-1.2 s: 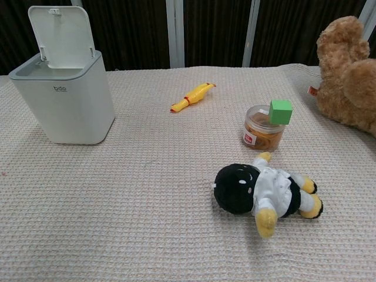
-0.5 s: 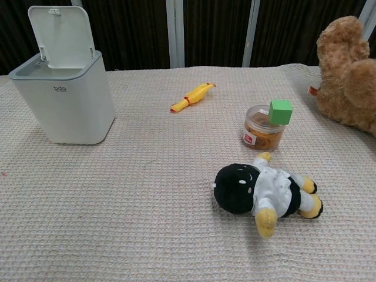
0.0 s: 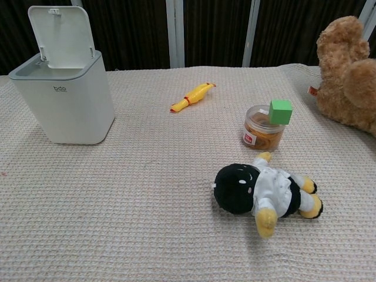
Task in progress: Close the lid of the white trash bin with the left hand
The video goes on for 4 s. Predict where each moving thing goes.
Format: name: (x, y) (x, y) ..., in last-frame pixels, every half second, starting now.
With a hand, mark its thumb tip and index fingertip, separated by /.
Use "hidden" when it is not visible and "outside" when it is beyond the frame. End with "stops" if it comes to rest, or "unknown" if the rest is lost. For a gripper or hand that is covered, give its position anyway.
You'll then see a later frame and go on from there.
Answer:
white trash bin lid: (62, 37) (62, 37) (62, 37) (59, 39) (54, 42) (52, 57) (59, 64) stops
left robot hand: outside outside (55, 12)/(66, 6) (41, 16)/(55, 10) (22, 21)/(42, 14) (20, 49)/(44, 55) (26, 69)/(51, 72) (27, 66)/(53, 65) (12, 61)/(34, 42)

